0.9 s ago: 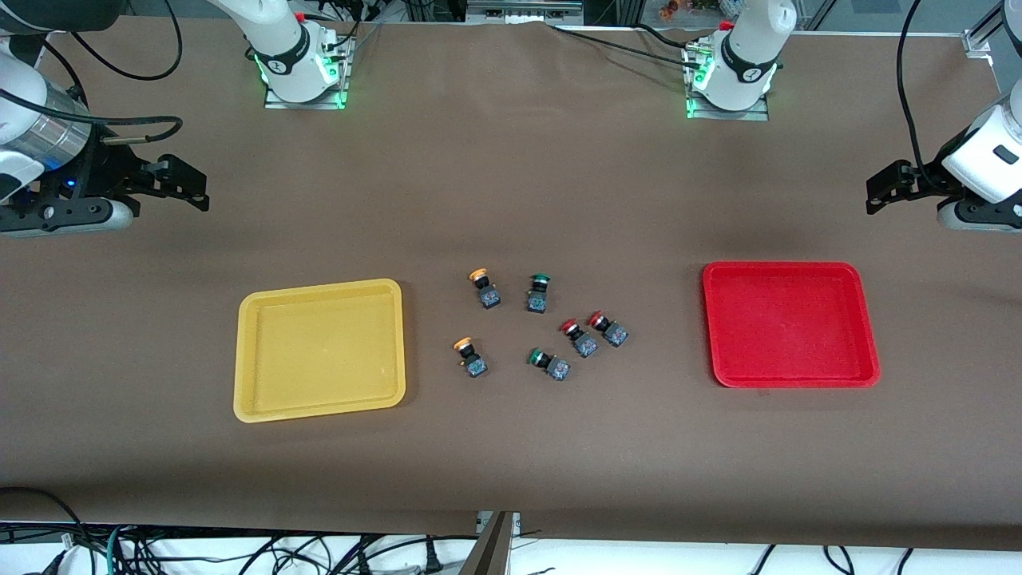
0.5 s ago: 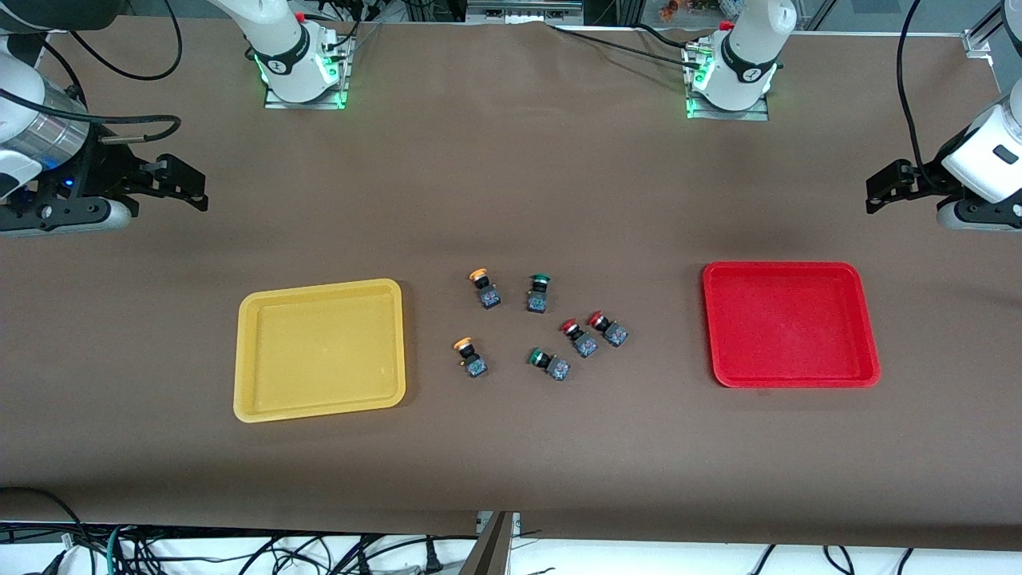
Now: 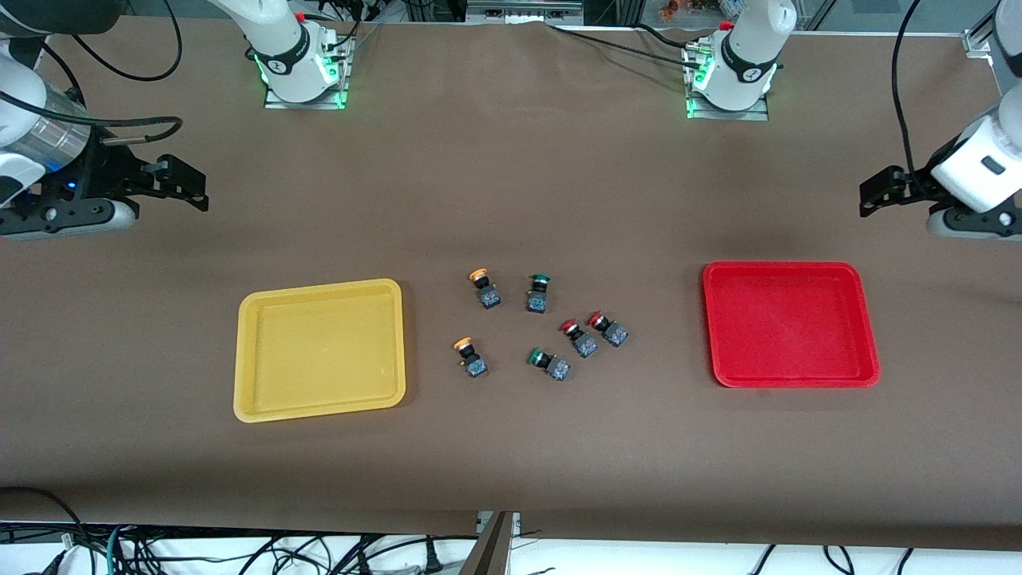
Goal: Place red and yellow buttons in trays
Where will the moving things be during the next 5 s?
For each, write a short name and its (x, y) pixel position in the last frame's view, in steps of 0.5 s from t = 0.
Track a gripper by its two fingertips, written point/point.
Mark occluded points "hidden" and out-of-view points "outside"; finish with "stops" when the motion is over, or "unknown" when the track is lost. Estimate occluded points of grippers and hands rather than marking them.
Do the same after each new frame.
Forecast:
yellow push button: (485, 289) (485, 289) (485, 289) hidden hidden hidden (477, 282) (376, 303) (326, 336) (331, 341) (332, 343)
red push button: (608, 329) (608, 329) (608, 329) (608, 329) (608, 329) (618, 328) (687, 321) (778, 315) (766, 321) hidden (766, 321)
robot's left gripper: (864, 210)/(928, 213) (768, 282)/(821, 279) (659, 354)/(696, 325) (608, 358)/(639, 330) (607, 350)/(637, 323) (611, 339)/(624, 327) (689, 332)/(705, 321) (772, 322)/(792, 318) (758, 330)/(794, 326) (699, 343)/(745, 334) (604, 366)/(637, 339)
robot's right gripper: (142, 214)/(204, 207) (196, 213)/(256, 196) (375, 271)/(422, 252) (460, 295)/(500, 277) (465, 300)/(502, 281) (468, 298)/(498, 284) (457, 295)/(473, 288) (350, 336)/(367, 324) (317, 351)/(338, 335) (396, 339)/(434, 314) (452, 361)/(489, 340)

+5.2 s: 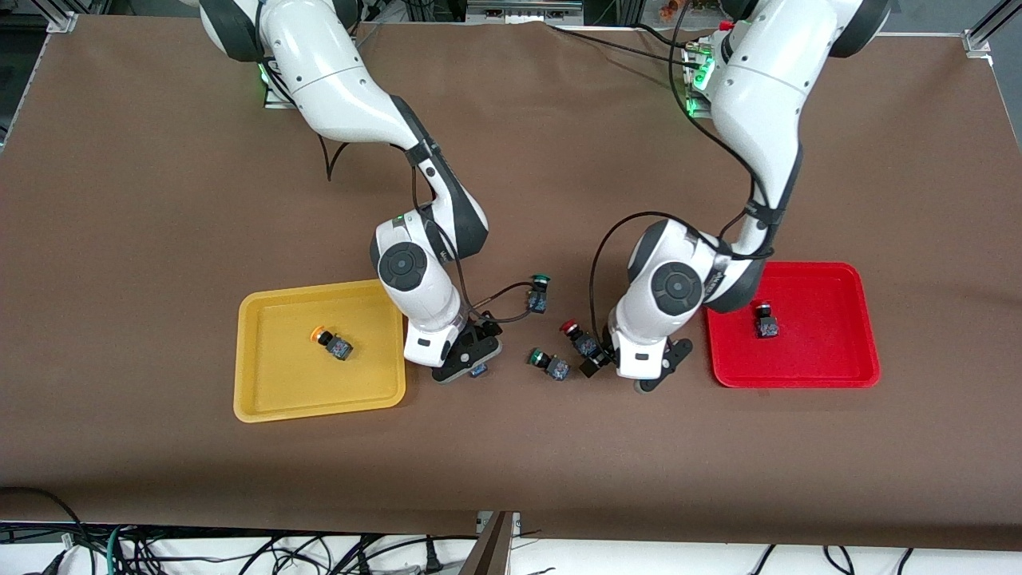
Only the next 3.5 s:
yellow push button: (470, 358) (470, 358) (448, 347) (392, 339) (376, 331) stops
red push button: (578, 339) (578, 339) (612, 337) hidden (827, 319) stops
robot's left gripper: (591, 367)/(620, 339) (567, 351)/(594, 329) (612, 346)/(627, 336) (752, 327)/(774, 323) (822, 323)/(845, 326) (826, 332)/(878, 340) (922, 259)/(995, 264) (933, 262)/(1005, 264)
robot's right gripper: (454, 366)/(491, 345) (464, 365)/(484, 353) (437, 371)/(453, 360) (355, 365)/(370, 351) (357, 350)/(373, 337) (356, 340)/(388, 321) (319, 316)/(363, 295) (225, 212)/(283, 197)

